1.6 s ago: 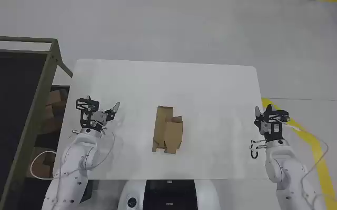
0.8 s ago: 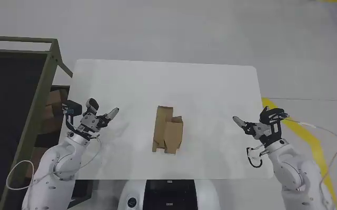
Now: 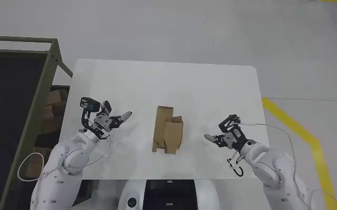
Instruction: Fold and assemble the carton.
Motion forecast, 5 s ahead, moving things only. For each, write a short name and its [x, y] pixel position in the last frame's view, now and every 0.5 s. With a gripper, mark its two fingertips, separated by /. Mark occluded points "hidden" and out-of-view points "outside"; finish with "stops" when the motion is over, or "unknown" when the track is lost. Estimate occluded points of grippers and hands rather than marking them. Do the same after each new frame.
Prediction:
robot's left gripper: [109, 103]/[132, 114] [110, 102]/[133, 112] [109, 102]/[132, 113] [108, 102]/[130, 111] [106, 102]/[129, 111] [107, 103]/[130, 111] [112, 99]/[130, 110] [110, 99]/[129, 108] [126, 97]/[136, 117] [139, 104]/[143, 123] [140, 103]/[145, 123]
robot's right gripper: [203, 137]/[226, 118] [186, 150]/[204, 128] [183, 144]/[201, 128] [174, 142]/[189, 133] [169, 137]/[181, 134] [172, 135]/[172, 135] [180, 134]/[180, 134] [182, 135]/[182, 135] [185, 139]/[185, 139] stops

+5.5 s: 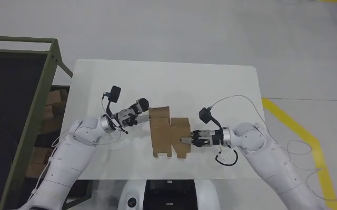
brown cardboard carton: [169, 133] [168, 132] [168, 132] [166, 130] [163, 128] [162, 125] [162, 121] [163, 118] [163, 118] [161, 118] [160, 116]
robot's left gripper: [147, 102]/[149, 119] [153, 106]/[153, 118] [156, 111]/[157, 116] [157, 114]/[157, 115] [155, 113]/[155, 113] [153, 112]/[153, 112] [156, 106]/[156, 106] [153, 102]/[153, 102] stops
robot's right gripper: [180, 139]/[180, 139] [179, 139]/[179, 139] [179, 139]/[179, 139] [179, 139]/[179, 139] [182, 146]/[183, 131] [192, 147]/[192, 126] [189, 152]/[191, 127] [184, 158]/[184, 130] [176, 162]/[179, 129] [172, 169]/[174, 134] [173, 167]/[174, 133]

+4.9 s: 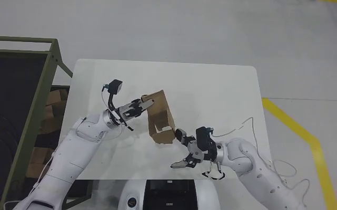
brown cardboard carton: [160, 117] [158, 112] [157, 111] [158, 103] [159, 103] [160, 102] [160, 102] [160, 102] [160, 102] [160, 103] [167, 106]
robot's left gripper: [154, 100]/[154, 100] [148, 94]/[148, 94] [147, 93]/[147, 93] [146, 84]/[146, 84] [147, 82]/[146, 82] [148, 81]/[148, 81] [149, 81]/[148, 81] [148, 81]/[148, 81] [148, 81]/[148, 81] [149, 82]/[148, 82] [145, 84]/[131, 83]
robot's right gripper: [172, 169]/[173, 134] [183, 159]/[184, 128] [183, 157]/[184, 128] [181, 157]/[179, 127] [181, 161]/[176, 127] [179, 156]/[175, 128] [171, 146]/[169, 130] [171, 141]/[170, 129] [173, 137]/[172, 130] [172, 133]/[172, 132] [178, 130]/[178, 130]

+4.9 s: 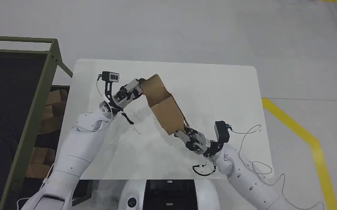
brown cardboard carton: [165, 106] [173, 110] [172, 121] [173, 129] [173, 130] [172, 131] [171, 135] [168, 137] [167, 138] stops
robot's left gripper: [148, 83]/[136, 81] [134, 90]/[119, 93] [143, 103]/[132, 112] [147, 114]/[144, 131] [148, 115]/[145, 132] [148, 117]/[146, 140] [146, 122]/[139, 148] [149, 127]/[140, 154] [153, 131]/[144, 158] [154, 130]/[145, 156] [159, 130]/[148, 155]
robot's right gripper: [176, 131]/[176, 131] [182, 133]/[182, 133] [183, 143]/[183, 142] [186, 146]/[186, 146] [185, 146]/[185, 146] [186, 144]/[186, 144] [186, 147]/[186, 147] [185, 149]/[185, 148] [183, 149]/[183, 149] [182, 150]/[182, 149] [180, 153]/[179, 153]

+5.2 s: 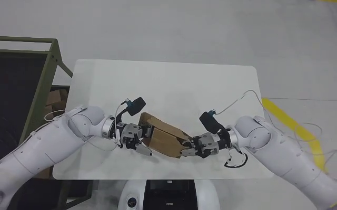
brown cardboard carton: [165, 136] [166, 135] [167, 135] [167, 135] [165, 136] [164, 135] [162, 132] [160, 131] [160, 130] [163, 131] [164, 131]
robot's left gripper: [160, 131]/[149, 156] [162, 131]/[150, 156] [162, 136]/[155, 153] [162, 135]/[156, 150] [164, 137]/[160, 149] [164, 141]/[163, 144] [162, 140]/[162, 140] [161, 136]/[161, 137] [162, 136]/[162, 136] [164, 136]/[163, 137] [166, 136]/[166, 136]
robot's right gripper: [180, 153]/[180, 153] [181, 150]/[181, 150] [181, 149]/[180, 149] [181, 149]/[181, 149] [180, 150]/[180, 149] [180, 149]/[180, 149] [183, 154]/[179, 143] [199, 161]/[192, 129] [200, 164]/[194, 131] [198, 167]/[194, 128] [188, 163]/[188, 136]

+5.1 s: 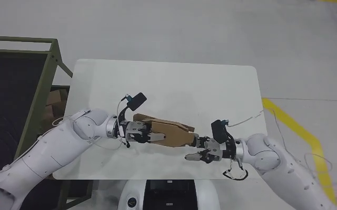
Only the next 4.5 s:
robot's right gripper: [186, 160]/[186, 139] [184, 145]/[184, 145] [186, 141]/[186, 141] [186, 137]/[186, 137] [186, 135]/[186, 135] [186, 136]/[186, 136] [185, 141]/[185, 141] [191, 143]/[192, 133] [198, 163]/[206, 127] [198, 182]/[199, 137]

